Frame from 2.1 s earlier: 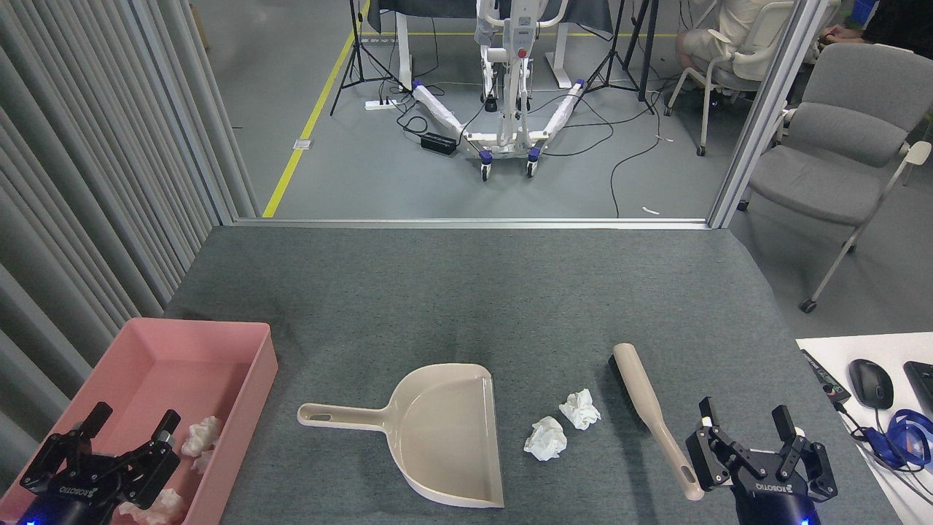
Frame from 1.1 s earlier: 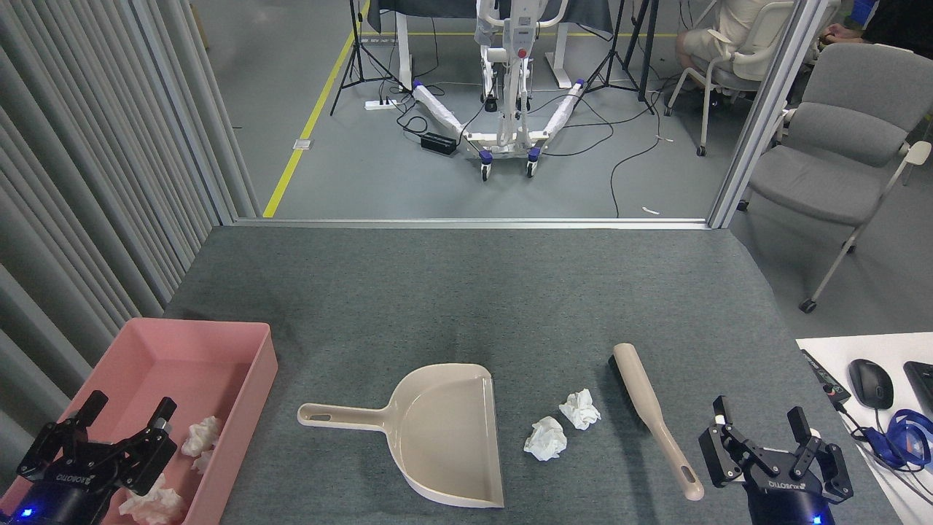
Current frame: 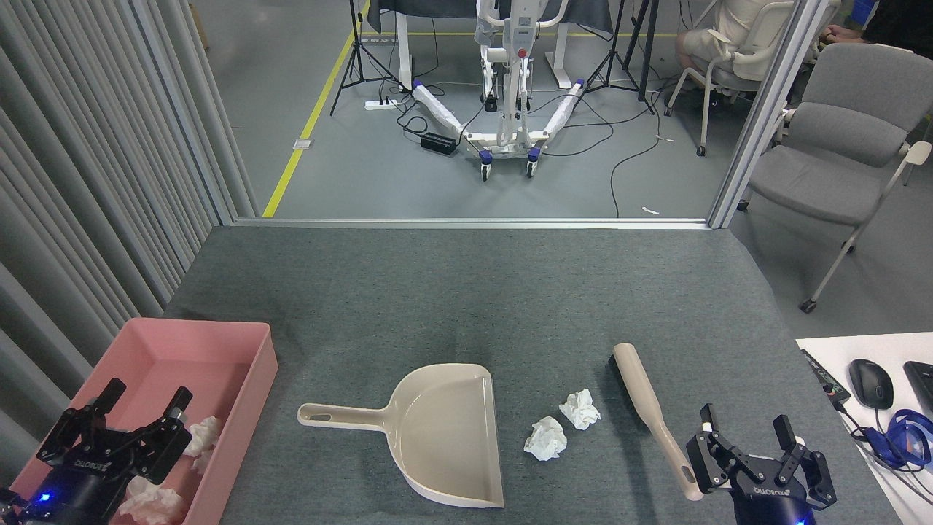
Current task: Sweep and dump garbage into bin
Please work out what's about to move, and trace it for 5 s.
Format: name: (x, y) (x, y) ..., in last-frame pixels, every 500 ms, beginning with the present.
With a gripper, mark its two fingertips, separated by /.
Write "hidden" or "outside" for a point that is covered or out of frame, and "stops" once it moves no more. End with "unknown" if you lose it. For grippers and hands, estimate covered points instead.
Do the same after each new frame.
beige hand brush: (650, 413) (650, 413) (650, 413) (650, 413) (650, 413) (650, 413) (650, 413) (649, 414) (634, 419) (605, 437) (550, 448)
crumpled white paper ball: (579, 410) (579, 410) (579, 410) (579, 410) (579, 410) (579, 410) (579, 410) (579, 410) (578, 410) (565, 418) (512, 427)
crumpled white paper ball: (545, 439) (545, 439) (545, 439) (545, 439) (545, 439) (545, 439) (545, 439) (545, 439) (545, 439) (537, 443) (502, 456)
robot's left gripper: (127, 387)/(188, 393) (202, 381)/(237, 386) (266, 393)/(290, 398) (308, 404)/(332, 396) (319, 429)/(344, 415) (318, 438)/(340, 417) (321, 441)/(342, 417) (325, 434)/(344, 411) (335, 428)/(351, 407) (331, 420)/(344, 402) (333, 415)/(343, 402)
robot's right gripper: (778, 415)/(710, 405) (764, 415)/(697, 408) (740, 436)/(676, 429) (721, 452)/(659, 444) (721, 462)/(659, 454) (721, 467)/(659, 458) (700, 457)/(662, 453) (679, 453)/(670, 452) (664, 453)/(664, 453) (640, 486)/(640, 486) (567, 505)/(567, 505)

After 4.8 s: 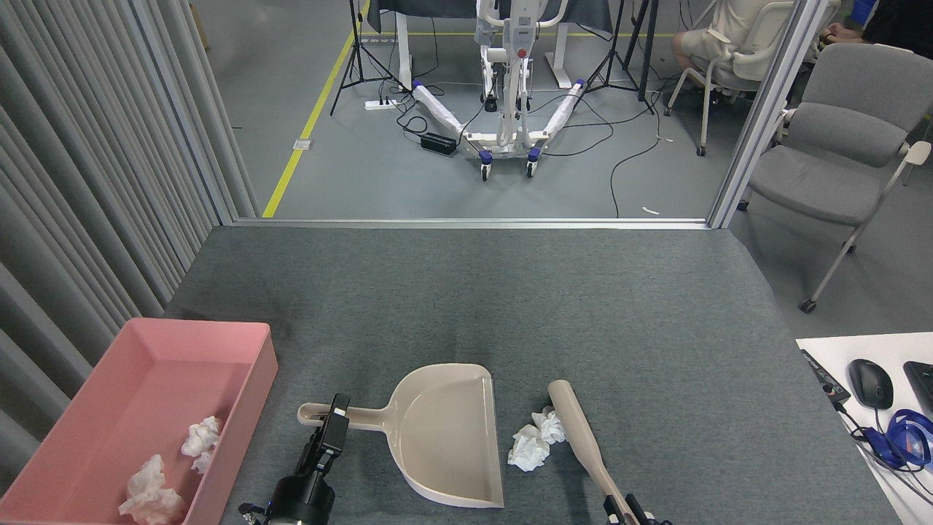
beige dustpan: (429, 433) (429, 432) (429, 432) (427, 433) (421, 419) (410, 392) (395, 386) (340, 370) (256, 359) (174, 358) (93, 372)
beige hand brush: (589, 452) (505, 443) (490, 424) (573, 407) (617, 410) (633, 410) stops
crumpled white paper ball: (551, 426) (466, 428) (420, 428) (429, 424) (423, 411) (411, 386) (393, 380) (340, 368) (248, 366) (160, 374) (79, 391)
crumpled white paper ball: (528, 448) (472, 465) (437, 476) (435, 477) (431, 464) (422, 440) (407, 435) (357, 421) (278, 409) (202, 408) (126, 423)
robot's left gripper: (333, 417)/(343, 401) (334, 416)/(342, 406) (337, 415)/(342, 408) (338, 415)/(341, 410) (328, 404)/(329, 402) (309, 390)/(308, 389) (291, 388)/(291, 388) (232, 380)/(232, 380) (123, 370)/(123, 370) (27, 375)/(27, 375) outside
robot's right gripper: (616, 498)/(616, 498) (512, 497)/(512, 497) (500, 465)/(500, 465) (619, 448)/(619, 448) (645, 453)/(645, 453) (658, 450)/(658, 450) (659, 451)/(659, 451) (696, 458)/(645, 451) (705, 444)/(649, 437) (724, 422)/(665, 416) (737, 420)/(676, 413)

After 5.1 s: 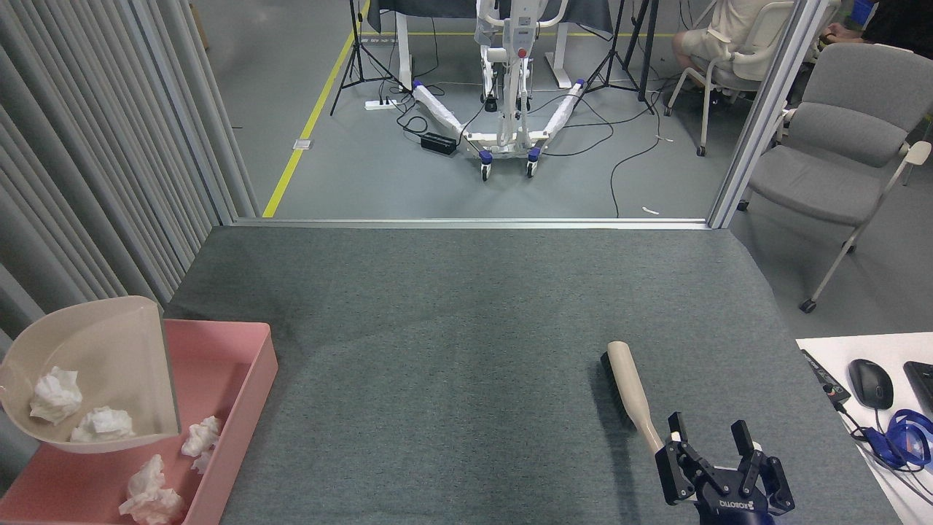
beige dustpan: (70, 376) (47, 381) (27, 371) (12, 339) (63, 285) (256, 315) (385, 379) (401, 416) (400, 424) stops
crumpled white paper ball: (55, 395) (74, 400) (97, 392) (168, 404) (187, 407) stops
crumpled white paper ball: (103, 427) (77, 442) (77, 429) (141, 432) (157, 433) stops
robot's left gripper: outside outside outside outside outside (140, 301)/(140, 301) (291, 348)/(291, 348) (311, 381)/(311, 381) (309, 398)/(309, 398) (306, 400)/(306, 400) (293, 418)/(299, 393)

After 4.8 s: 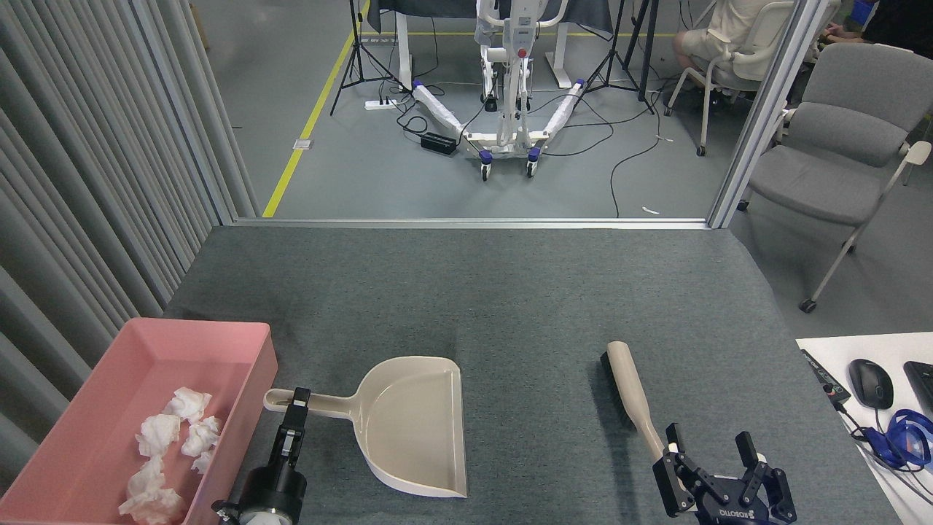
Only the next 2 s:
robot's left gripper: (298, 410)/(303, 395) (286, 430)/(294, 396) (287, 453)/(296, 421) (264, 407)/(312, 408) (193, 380)/(251, 395)

